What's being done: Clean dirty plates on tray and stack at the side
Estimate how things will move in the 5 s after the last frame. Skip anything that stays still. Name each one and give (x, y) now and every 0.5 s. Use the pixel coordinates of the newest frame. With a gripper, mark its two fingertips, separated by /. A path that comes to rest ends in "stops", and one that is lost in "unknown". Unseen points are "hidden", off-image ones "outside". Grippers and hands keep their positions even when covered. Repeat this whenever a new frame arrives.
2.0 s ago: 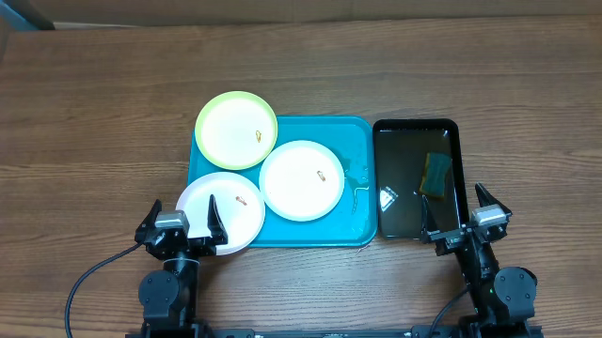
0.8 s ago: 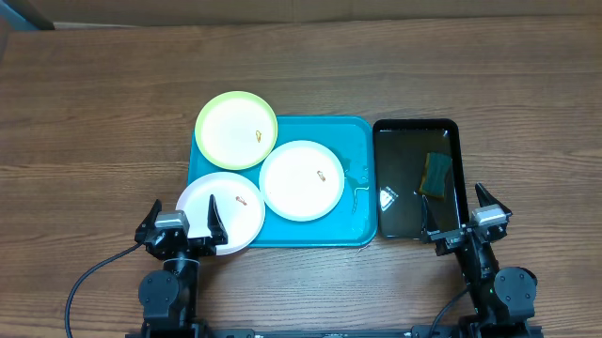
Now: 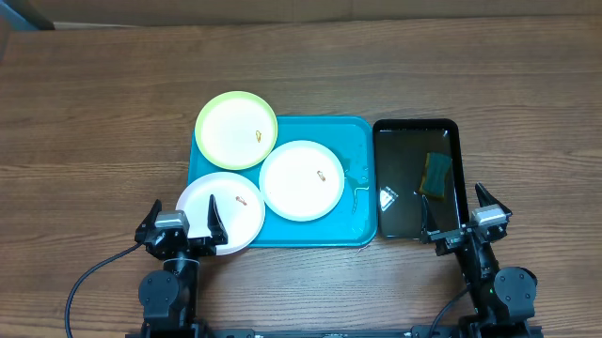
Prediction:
robot's left gripper: (160, 202)/(210, 197) (160, 202)/(211, 197) (160, 202)/(211, 197) (160, 202)/(211, 197) (160, 202)/(211, 197) (161, 202)/(211, 197) (161, 201)/(211, 197) (181, 197)/(230, 200) (209, 164)/(255, 162) (250, 167)/(261, 166) (254, 185)/(269, 183)
robot's right gripper: (426, 197)/(476, 187) (426, 197)/(476, 187) (426, 197)/(476, 187) (426, 197)/(476, 187) (416, 203)/(464, 186) (435, 209)/(486, 185) (422, 163)/(471, 152) (403, 150)/(434, 153) (406, 151)/(439, 159) (409, 152)/(440, 160) (409, 156)/(441, 164)

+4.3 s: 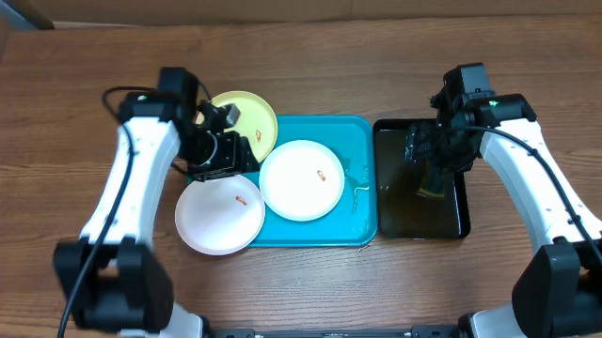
green and yellow sponge: (435, 175) (435, 175) (435, 175) (435, 175) (434, 177) (432, 179) (431, 185) (428, 191) (426, 191) (422, 197) (421, 196)
robot's left gripper: (238, 173)/(258, 169) (254, 174)/(269, 173) (253, 178)/(268, 176) (255, 176)/(269, 174) (254, 176)/(265, 174) (256, 174)/(265, 174) (257, 175)/(266, 174) stops
robot's right gripper: (406, 153)/(439, 162) (409, 154)/(440, 162) (409, 156)/(441, 164) (413, 153)/(445, 160) (415, 153)/(447, 160) (413, 178)/(445, 185) (424, 191)/(432, 193) (409, 188)/(440, 197) (420, 185)/(439, 191) (421, 195)/(428, 197) (422, 180)/(446, 190)

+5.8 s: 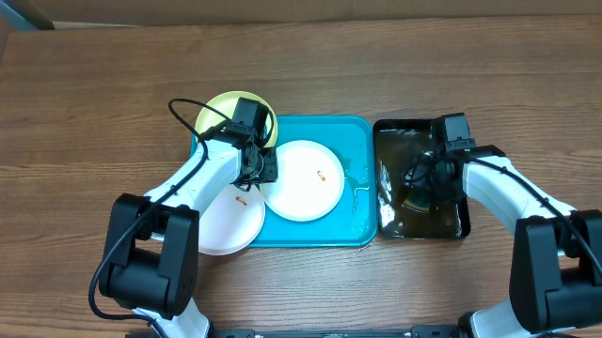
green and yellow sponge: (420, 194) (425, 201) (427, 200) (434, 189) (429, 179) (418, 169) (413, 166) (397, 146) (358, 159) (336, 176) (319, 170)
robot's left gripper: (253, 174)/(270, 172) (255, 178)/(265, 177) (261, 178)/(262, 178) (264, 175)/(264, 175) (268, 175)/(268, 175) stops
robot's right gripper: (413, 178)/(440, 190) (425, 194)/(431, 196) (429, 193)/(429, 193) (437, 175)/(437, 175) (421, 170)/(421, 170) (424, 155)/(424, 155) (426, 168)/(427, 168) (399, 137)/(399, 137) (340, 157)/(340, 157) (335, 166)/(335, 166) (312, 179)/(312, 179)

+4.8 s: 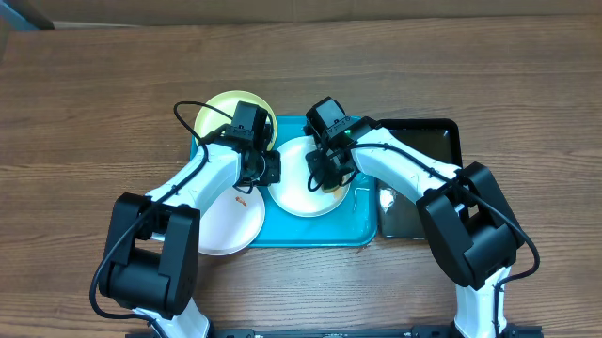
white plate: (309, 177) (310, 177) (310, 177) (310, 177) (310, 177) (317, 184) (309, 170) (329, 129) (378, 127) (421, 131) (420, 117)
green and yellow sponge: (331, 177) (301, 160) (348, 167) (395, 174) (423, 177) (423, 177) (422, 177) (422, 177) (422, 177) (422, 177) hidden
robot's left gripper: (268, 175)/(269, 175) (269, 175)/(269, 175) (266, 175)/(271, 175) (267, 175)/(271, 175) (265, 175)/(273, 175) (278, 179)/(278, 179) (268, 161)/(268, 161) (282, 119)/(282, 119) (351, 120)/(351, 120) (390, 125)/(390, 125) (391, 102)/(391, 102)
robot's right gripper: (322, 172)/(322, 172) (298, 157)/(298, 157) (375, 150)/(375, 150) (422, 171)/(422, 171) (419, 170)/(434, 175) (455, 131)/(494, 156) (460, 107)/(497, 132) (461, 101)/(497, 126) stops

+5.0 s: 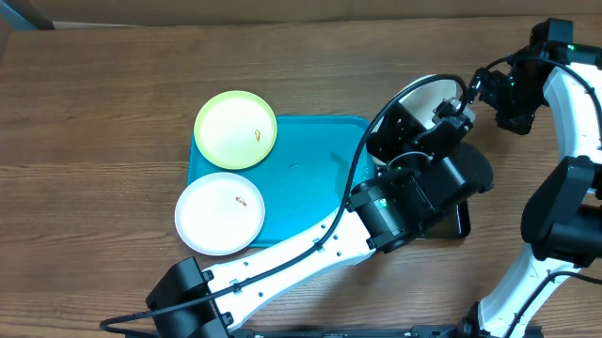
white plate: (420, 117) (420, 115) (409, 117) (297, 111) (171, 114) (123, 141) (126, 156) stops
robot's left gripper: (391, 102)/(391, 102) (403, 99)/(404, 99) (383, 102)/(383, 102) (300, 103)/(300, 104) (120, 134)/(120, 134) (79, 166)/(79, 166) (95, 178)/(115, 151) (180, 154)/(196, 142) (195, 185)/(219, 177) (172, 214)/(206, 200) (162, 235)/(184, 221)

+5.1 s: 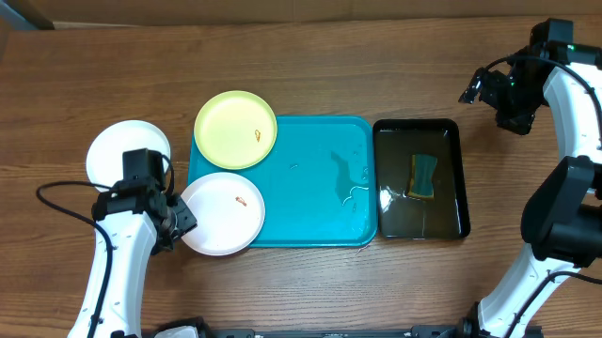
pale pink plate: (220, 213) (220, 213) (239, 214) (279, 200) (301, 197) stops
green and yellow sponge: (422, 177) (422, 177) (422, 177) (422, 177) (422, 177) (422, 177) (422, 177) (422, 178) (422, 180) (423, 183) (424, 190)
robot's left gripper: (162, 238)/(182, 224) (177, 243)/(187, 236) (199, 234)/(199, 234) (244, 200)/(244, 200) (255, 196)/(255, 196) (255, 199)/(260, 198) (252, 199)/(263, 197) stops
robot's right gripper: (461, 101)/(497, 126) (461, 101)/(497, 126) (461, 101)/(497, 126) (461, 101)/(497, 126) (461, 101)/(497, 126) (461, 101)/(497, 126) (455, 105)/(480, 125) (438, 129)/(471, 142) (414, 165)/(447, 175) (422, 185)/(423, 185) (421, 201)/(424, 202)

